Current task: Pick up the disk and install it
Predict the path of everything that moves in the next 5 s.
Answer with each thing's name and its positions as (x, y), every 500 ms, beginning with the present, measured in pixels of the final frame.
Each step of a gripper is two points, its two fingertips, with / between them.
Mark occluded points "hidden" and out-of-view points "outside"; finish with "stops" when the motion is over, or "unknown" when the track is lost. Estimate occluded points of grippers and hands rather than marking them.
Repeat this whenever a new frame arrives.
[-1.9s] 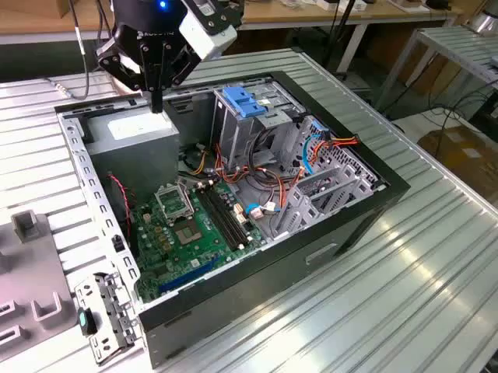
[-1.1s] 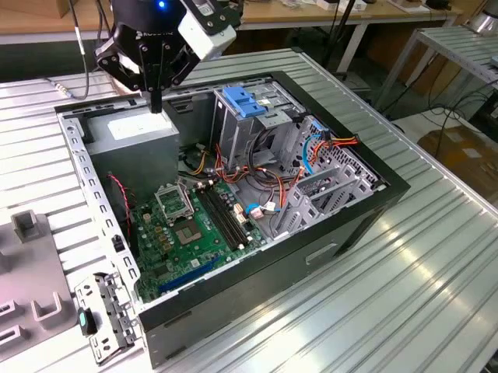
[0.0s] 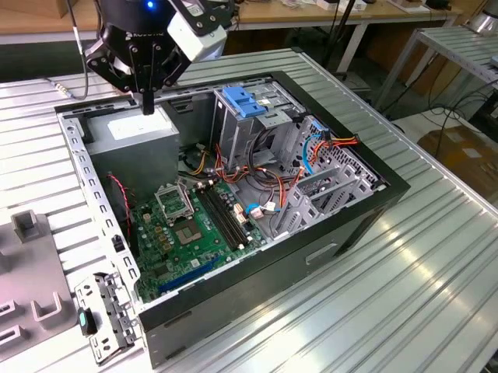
gripper: (148, 112)/(148, 112) (146, 112)/(145, 112) (144, 113)/(143, 113) (142, 113)/(142, 113) (141, 113)/(140, 113) (139, 114)/(138, 114) (137, 114)/(137, 114) (135, 114)/(135, 114) (133, 115)/(133, 115) (131, 115)/(131, 115) (129, 115)/(129, 116)

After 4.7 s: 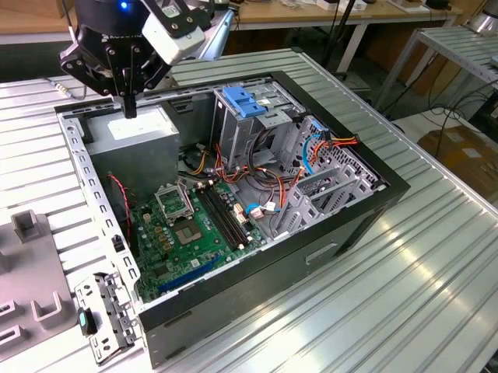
gripper: (131, 115)/(130, 115) (128, 116)/(128, 116) (126, 116)/(126, 116) (124, 116)/(124, 116) (122, 117)/(122, 117) (118, 118)/(118, 118) (107, 119)/(107, 119) (98, 118)/(98, 118) (89, 118)/(89, 118) (76, 120)/(76, 120) (62, 122)/(61, 122)

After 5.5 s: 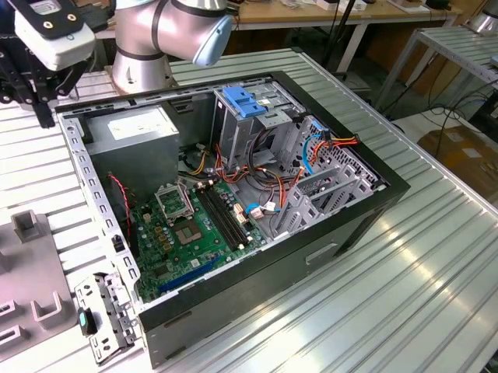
gripper: (49, 124)/(48, 124) (35, 126)/(35, 126) (20, 128)/(19, 128) outside outside outside outside outside outside outside outside

